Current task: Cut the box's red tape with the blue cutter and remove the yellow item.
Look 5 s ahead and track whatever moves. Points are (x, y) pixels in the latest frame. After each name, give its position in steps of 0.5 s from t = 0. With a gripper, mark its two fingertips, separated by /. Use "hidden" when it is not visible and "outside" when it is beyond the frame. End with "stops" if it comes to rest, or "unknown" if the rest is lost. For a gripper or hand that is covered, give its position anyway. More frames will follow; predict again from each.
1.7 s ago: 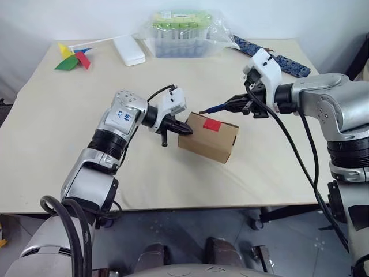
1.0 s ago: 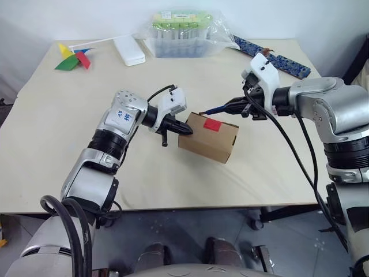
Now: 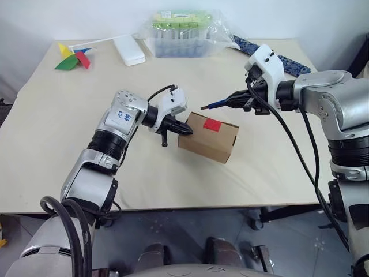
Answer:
blue cutter: (227, 102) (227, 107) (225, 108) (223, 105) (220, 105) (220, 105) (224, 109) (228, 111) (230, 111) (228, 110) (231, 113)
right gripper: (225, 104)/(225, 99) (226, 109)/(226, 105) (224, 110)/(224, 105) (222, 106)/(222, 102) (220, 107)/(220, 102) (220, 107)/(220, 103) (224, 111)/(224, 106) (227, 113)/(227, 108) (229, 114)/(229, 109) (227, 114)/(228, 108) (231, 116)/(233, 110)

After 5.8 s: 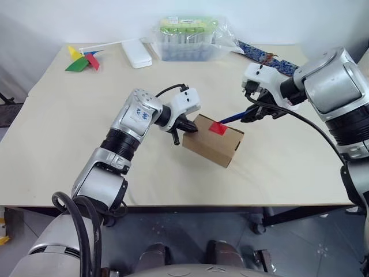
cardboard box with red tape: (213, 141) (213, 141) (213, 141) (214, 141) (215, 142) (214, 141) (212, 141) (210, 140) (210, 144) (211, 149) (212, 150)
blue cutter: (239, 117) (248, 120) (265, 108) (288, 120) (289, 148) (285, 158) stops
left gripper: (197, 131)/(198, 129) (197, 131)/(198, 129) (198, 131)/(198, 128) (199, 130)/(199, 128) (199, 131)/(200, 129) (199, 130)/(199, 128) (180, 126)/(181, 124) (182, 153)/(183, 150) (189, 156)/(189, 154) (193, 149)/(194, 147) (189, 147)/(190, 144)
right gripper: (241, 121)/(243, 114) (249, 124)/(251, 117) (267, 112)/(271, 105) (288, 124)/(293, 118) (290, 155)/(301, 148) (284, 135)/(301, 124) (263, 118)/(271, 113) (240, 124)/(242, 122) (235, 141)/(236, 139) (232, 153)/(233, 150) (237, 149)/(238, 146)

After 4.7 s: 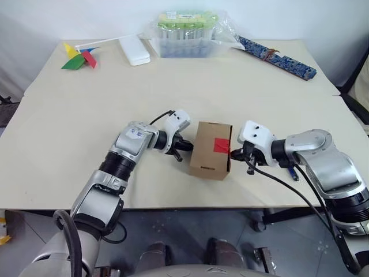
cardboard box with red tape: (211, 151) (212, 150) (213, 150) (213, 150) (214, 151) (216, 152) (218, 154) (220, 154) (217, 154) stops
blue cutter: (285, 158) (284, 157) (286, 157) (285, 157) (285, 158) (283, 159) (282, 159) (283, 159) (280, 159) stops
left gripper: (195, 149)/(195, 147) (186, 145)/(187, 143) (199, 132)/(199, 130) (206, 145)/(206, 143) (207, 145)/(208, 143) (205, 145)/(206, 143) (203, 145)/(204, 143) (205, 145)/(205, 143) (202, 145)/(202, 143) stops
right gripper: (230, 156)/(231, 153) (241, 145)/(242, 143) (243, 133)/(258, 119) (231, 145)/(250, 135) (234, 152)/(254, 141) (237, 166)/(257, 153) (241, 174)/(254, 164) (242, 158)/(244, 156) (234, 163)/(236, 165) (228, 162)/(231, 165) (230, 166)/(232, 167)

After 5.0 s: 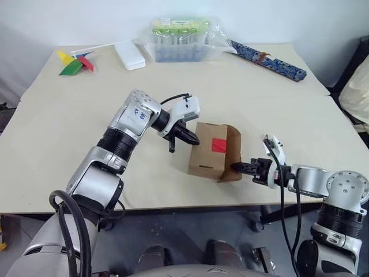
cardboard box with red tape: (215, 152) (218, 145) (220, 140) (217, 139) (213, 139) (211, 140) (210, 142) (211, 143) (216, 145) (217, 150) (219, 151)
blue cutter: (278, 158) (282, 158) (287, 160) (288, 159) (283, 157) (284, 157) (285, 158) (287, 159) stops
left gripper: (199, 144)/(199, 142) (198, 144)/(199, 141) (196, 145)/(197, 143) (191, 150)/(192, 147) (183, 137)/(184, 135) (204, 127)/(204, 124) (205, 143)/(206, 141) (196, 146)/(196, 144) (182, 150)/(182, 148) (178, 156)/(178, 154) (182, 154)/(182, 152)
right gripper: (230, 166)/(232, 167) (234, 150)/(236, 152) (238, 137)/(239, 138) (229, 132)/(231, 134) (230, 132)/(231, 134) (229, 134)/(230, 135) (228, 134)/(229, 136) (235, 135)/(236, 137) (247, 141)/(249, 143) (249, 153)/(250, 155) (244, 157)/(246, 159)

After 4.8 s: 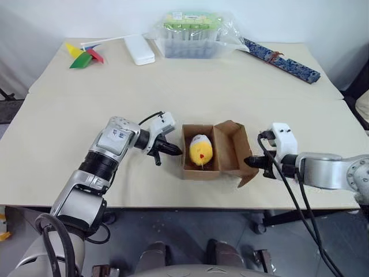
cardboard box with red tape: (217, 152) (222, 148) (225, 146) (226, 146) (224, 146) (227, 146) (227, 146) (227, 148) (223, 147) stops
yellow and white plush toy: (201, 150) (202, 150) (203, 149) (204, 149) (202, 149) (204, 149) (203, 149) (210, 139) (197, 87) (161, 110) (126, 133)
left gripper: (182, 154)/(182, 152) (182, 154)/(182, 152) (180, 154)/(179, 151) (176, 144)/(173, 132) (192, 145)/(193, 122) (201, 158)/(205, 136) (202, 155)/(206, 142) (211, 138)/(212, 132) (198, 86)/(194, 78) (167, 112)/(163, 106) (135, 138)/(131, 133)
right gripper: (244, 160)/(245, 162) (245, 153)/(248, 154) (252, 142)/(262, 134) (257, 140)/(275, 118) (254, 156)/(266, 126) (245, 168)/(256, 138) (250, 165)/(262, 137) (259, 153)/(273, 129) (260, 132)/(274, 103) (245, 122)/(255, 95) (231, 113)/(236, 87)

